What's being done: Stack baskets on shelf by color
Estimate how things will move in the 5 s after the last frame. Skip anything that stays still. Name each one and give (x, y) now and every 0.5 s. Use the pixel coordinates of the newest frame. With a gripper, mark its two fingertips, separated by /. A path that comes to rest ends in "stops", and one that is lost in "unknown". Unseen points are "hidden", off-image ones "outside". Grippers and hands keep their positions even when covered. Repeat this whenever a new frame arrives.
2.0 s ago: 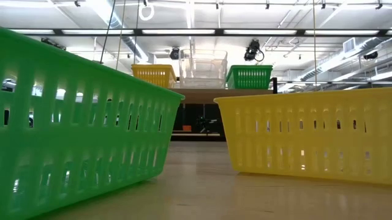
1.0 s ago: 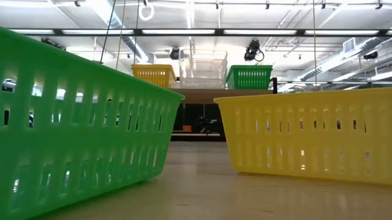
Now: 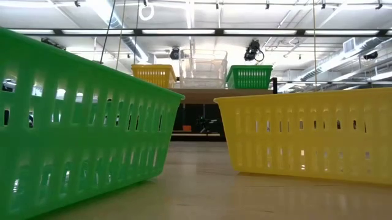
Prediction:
yellow slotted basket: (312, 136) (312, 136) (277, 95) (243, 54) (204, 35) (165, 16) (153, 29) (156, 43) (159, 56) stops
robot's left gripper: outside outside outside outside outside (36, 14)/outside outside outside outside stops
robot's right gripper: outside outside outside (289, 53)/(287, 53) outside (167, 6)/(167, 6) (154, 25)/(154, 25) (162, 41)/(162, 41) stops

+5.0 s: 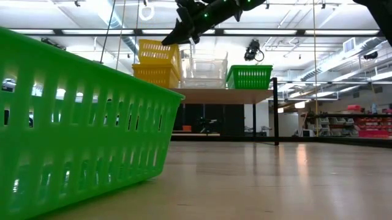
yellow slotted basket: (160, 57) (158, 64) (156, 70) (155, 73) stops
green slotted basket: (77, 127) (77, 127) (77, 127) (77, 127) (77, 127) (77, 127) (121, 101) (177, 69) (221, 40) (223, 27) (220, 16)
robot's left gripper: outside outside outside outside outside outside (52, 73)/(46, 70) (189, 28)/(188, 27) outside outside outside
robot's right gripper: (164, 43)/(164, 43) (164, 43)/(165, 44) (154, 45)/(156, 46) outside/(173, 2) outside outside outside outside outside outside outside

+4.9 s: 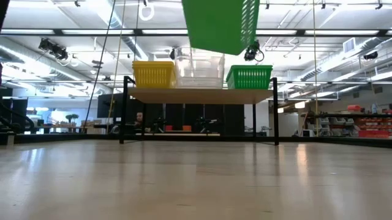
green slotted basket: (221, 16) (222, 15) (230, 14) (235, 8) (241, 11) (247, 19) (248, 32) (247, 49) (248, 56) (252, 56) (251, 57)
robot's right gripper: outside outside outside outside (256, 2)/(256, 2) (259, 19)/(259, 19) (264, 30)/(264, 30) (259, 47)/(258, 47) (265, 55)/(265, 55) (272, 55)/(272, 55) (265, 55)/(265, 55)

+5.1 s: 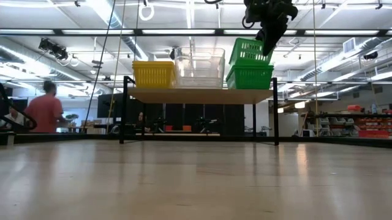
green slotted basket: (251, 57) (249, 75) stops
clear plastic bin: hidden hidden hidden hidden hidden (4, 113) (98, 31) (158, 14) (187, 23) (190, 34) (194, 43)
robot's left gripper: outside outside outside outside outside outside outside outside (198, 4)/(198, 4) (204, 21)/(204, 21) (200, 25)/(200, 24)
robot's right gripper: (264, 55)/(264, 55) (263, 53)/(261, 56) (268, 42)/(266, 47) (271, 38)/(269, 43) (275, 38)/(272, 43) (283, 46)/(281, 50) (284, 47)/(283, 51) (283, 46)/(283, 50) (293, 37)/(295, 40) (304, 22)/(306, 25) (300, 22)/(303, 25)

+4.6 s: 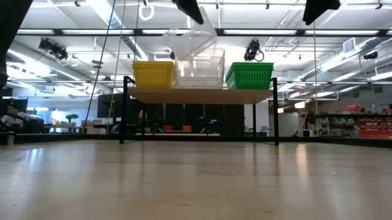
yellow slotted basket: (154, 73) (154, 73) (154, 73) (154, 73) (154, 73) (154, 73) (154, 73) (154, 73) (154, 73) (148, 83) (140, 95)
yellow slotted basket: (154, 76) (154, 76) (154, 76) (154, 76) (154, 76) (154, 76) (154, 76) (154, 76) (154, 76) (148, 85) (141, 97)
clear plastic bin: (190, 37) (195, 44) (198, 52) (199, 59) (199, 59) (199, 59) (199, 59) (199, 59) (199, 59) (199, 57) (199, 55)
robot's left gripper: (201, 23)/(201, 23) (200, 25)/(200, 24) (198, 26)/(200, 24) (201, 6)/(203, 3) outside (171, 20)/(174, 19) (175, 18)/(178, 16) (174, 17)/(178, 16) (176, 15)/(180, 14) (179, 14)/(183, 13) (181, 12)/(185, 11)
robot's right gripper: (304, 21)/(307, 25) (300, 22)/(303, 25) (300, 21)/(303, 25) (283, 14)/(285, 18) (238, 31)/(241, 33) (219, 35)/(222, 40) (220, 40)/(223, 43) (218, 42)/(222, 46) (217, 40)/(221, 44) (213, 49)/(216, 52) (216, 52)/(216, 52)

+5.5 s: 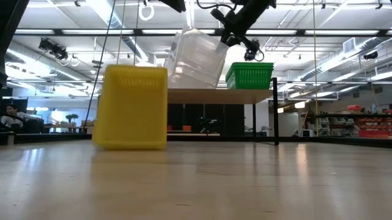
clear plastic bin: (199, 52) (201, 46) (203, 43) (205, 52) (206, 55) (206, 56) (204, 56) (200, 56) (198, 56) stops
stack of clear plastic bins: (193, 67) (196, 65) (199, 64) (203, 67) (204, 68) (204, 68) (202, 68) (199, 68) stops
robot's left gripper: (181, 12)/(185, 11) (181, 12)/(185, 11) (181, 12)/(185, 11) (181, 12)/(185, 11) (175, 17)/(178, 16) (153, 38)/(156, 38) (162, 59)/(165, 59) (170, 63)/(173, 63) (179, 69)/(182, 69) (190, 66)/(193, 66) (194, 55)/(196, 55)
robot's right gripper: (216, 52)/(216, 52) (222, 43)/(222, 44) (216, 54)/(217, 55) (215, 52)/(218, 55) (215, 51)/(218, 54) (236, 45)/(239, 47) (234, 51)/(236, 52) (224, 49)/(226, 51) (224, 48)/(226, 50) (218, 44)/(220, 46) (217, 43)/(219, 45)

